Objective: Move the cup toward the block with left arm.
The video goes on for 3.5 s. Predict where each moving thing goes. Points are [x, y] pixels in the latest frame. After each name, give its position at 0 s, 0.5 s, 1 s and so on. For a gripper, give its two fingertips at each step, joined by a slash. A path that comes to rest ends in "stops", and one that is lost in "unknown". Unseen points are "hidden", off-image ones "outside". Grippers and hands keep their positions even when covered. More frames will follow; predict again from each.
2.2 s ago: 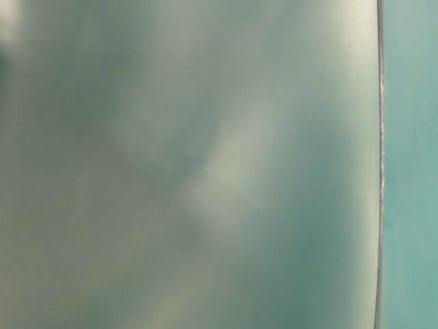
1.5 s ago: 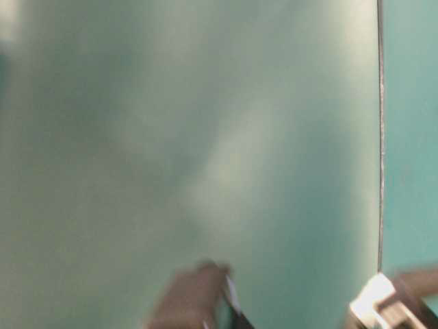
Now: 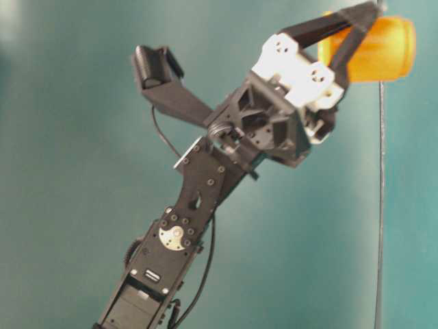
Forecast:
orange plastic cup: [366, 49] [374, 40] [374, 37] [375, 33] [376, 28] [381, 33] stops
black and white gripper: [375, 5]/[378, 9] [384, 0]/[388, 1] [384, 0]/[389, 0] [382, 0]/[386, 0] [379, 0]/[385, 0] [389, 0]/[394, 0] stops

